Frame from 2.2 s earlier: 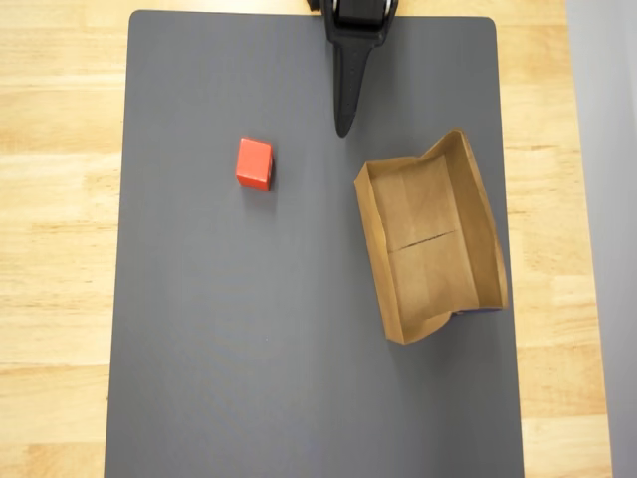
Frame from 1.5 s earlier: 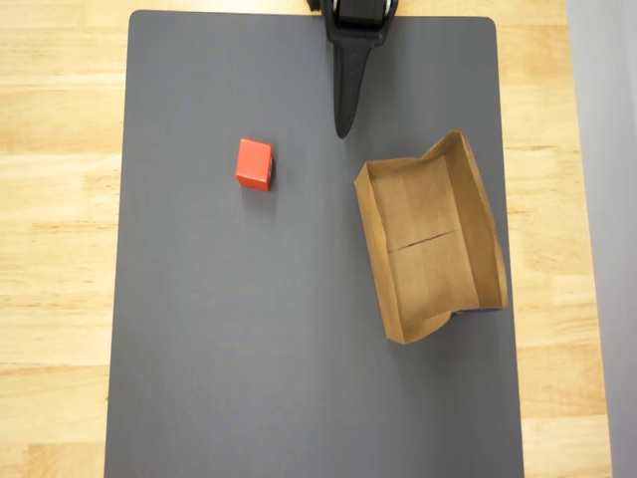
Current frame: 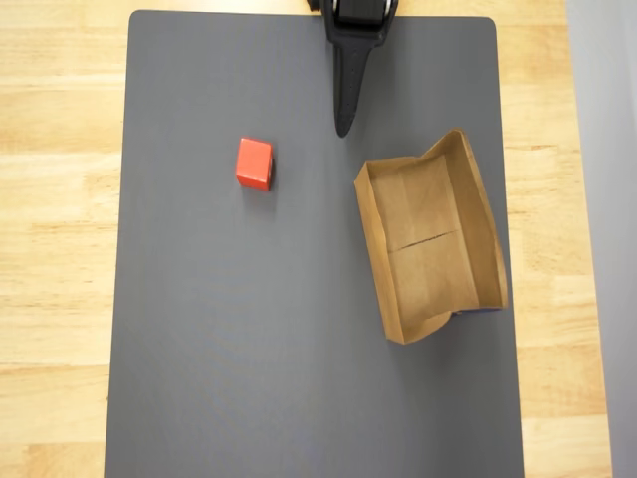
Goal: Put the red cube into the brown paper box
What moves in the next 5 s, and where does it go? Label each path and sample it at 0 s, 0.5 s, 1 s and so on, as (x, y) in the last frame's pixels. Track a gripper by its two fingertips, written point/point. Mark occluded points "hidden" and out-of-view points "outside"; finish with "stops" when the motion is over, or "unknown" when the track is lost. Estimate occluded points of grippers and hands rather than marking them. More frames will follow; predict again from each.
black robot gripper: (342, 136)/(342, 131) (342, 136)/(342, 131) (342, 136)/(342, 131) (344, 136)/(344, 131) (345, 136)/(345, 131) (330, 149)/(332, 139) (289, 163)/(293, 146) (253, 175)/(260, 148) (238, 189)/(250, 147) (237, 204)/(252, 151) (241, 210)/(256, 153)

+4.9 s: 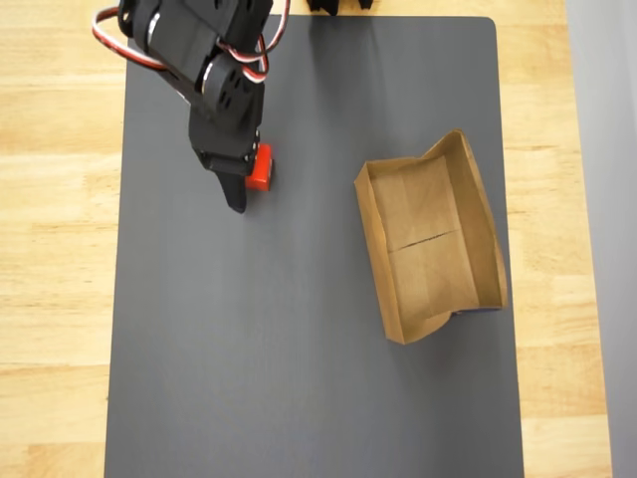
red cube: (255, 164) (254, 165) (254, 165) (287, 165) (329, 165) (394, 198) (413, 215) (411, 251) (407, 292) (406, 301) (406, 301)
black robot gripper: (240, 211)/(256, 153) (244, 206)/(256, 153) (248, 201)/(257, 153) (284, 199)/(290, 156) (328, 198)/(331, 160) (395, 231)/(392, 190) (418, 247)/(410, 206) (387, 213)/(382, 184) (345, 167)/(345, 153) (331, 140)/(332, 135) (331, 136)/(332, 132)

